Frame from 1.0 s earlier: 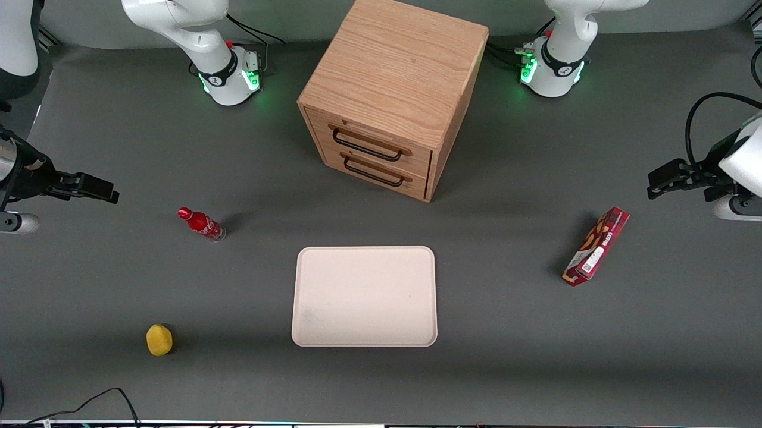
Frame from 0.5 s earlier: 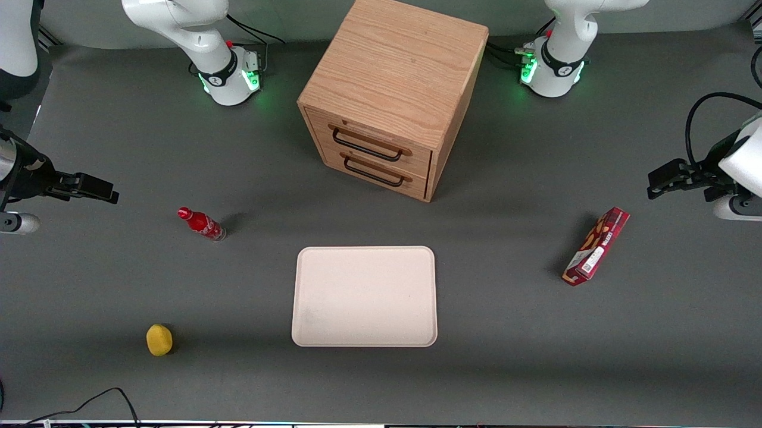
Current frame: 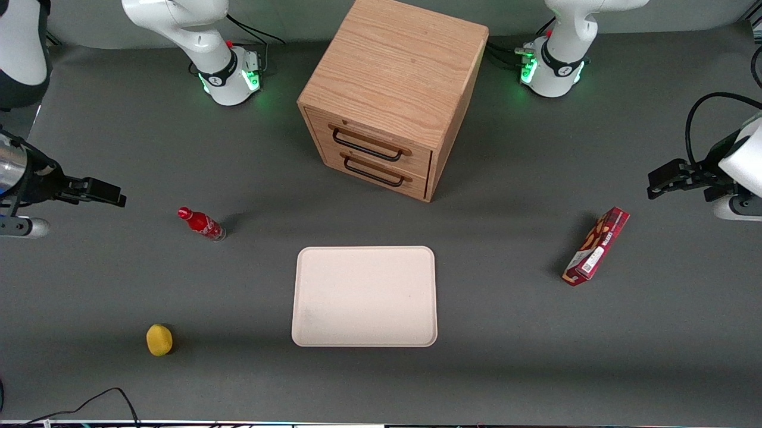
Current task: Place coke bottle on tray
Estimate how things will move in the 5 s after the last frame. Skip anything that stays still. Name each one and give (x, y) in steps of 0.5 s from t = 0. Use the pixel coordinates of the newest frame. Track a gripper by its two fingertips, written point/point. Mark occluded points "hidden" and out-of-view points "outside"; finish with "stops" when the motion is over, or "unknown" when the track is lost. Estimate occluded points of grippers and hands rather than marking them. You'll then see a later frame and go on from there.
red coke bottle: (204, 225) (204, 225) (204, 225) (204, 225) (204, 225) (207, 227) (213, 231) (233, 248) (262, 273) (292, 298) (305, 312)
gripper: (83, 201)/(124, 203) (145, 204)/(182, 204) (151, 201)/(183, 201) (167, 212)/(193, 212) (180, 219)/(194, 219) (182, 220)/(192, 220) (191, 222)/(202, 222) (202, 248)/(214, 248) (248, 275)/(260, 275) (279, 300)/(291, 301) (278, 310)/(289, 311)

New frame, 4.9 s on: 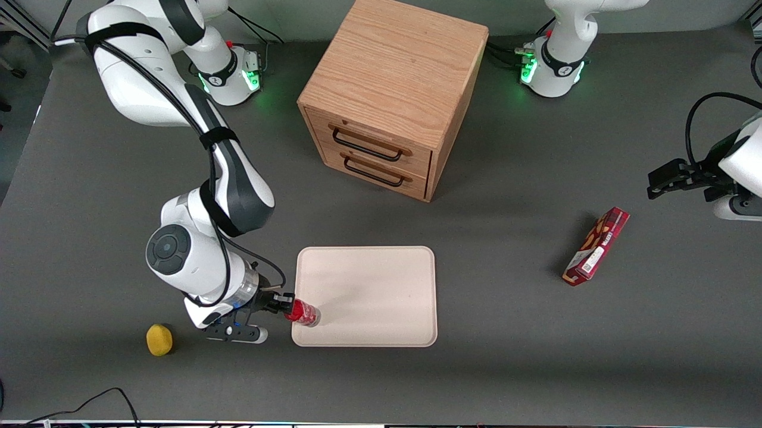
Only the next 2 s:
gripper: (278, 310)/(290, 310) (269, 308)/(296, 311) (242, 308)/(278, 313) (157, 297)/(195, 299) (133, 248)/(172, 248)

